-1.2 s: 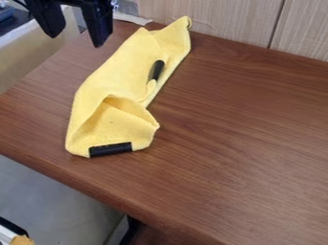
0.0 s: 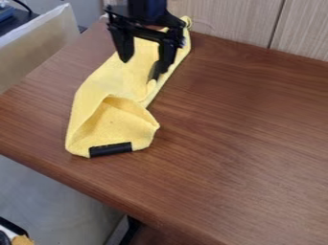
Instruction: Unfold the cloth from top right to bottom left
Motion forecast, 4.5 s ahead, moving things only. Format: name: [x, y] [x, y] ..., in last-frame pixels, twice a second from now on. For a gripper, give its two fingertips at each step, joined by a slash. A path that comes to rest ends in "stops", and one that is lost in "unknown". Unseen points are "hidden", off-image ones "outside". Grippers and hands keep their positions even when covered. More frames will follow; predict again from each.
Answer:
yellow cloth with black tabs: [126, 90] [126, 90] [126, 90] [126, 90] [126, 89] [116, 80] [98, 83] [94, 87] [89, 91] [86, 95]
black robot gripper: [126, 62]/[163, 73] [138, 70]/[171, 80] [143, 77]/[162, 84] [143, 76]/[153, 80] [141, 65]/[150, 69] [87, 31]/[96, 33] [40, 37]/[50, 39] outside outside outside

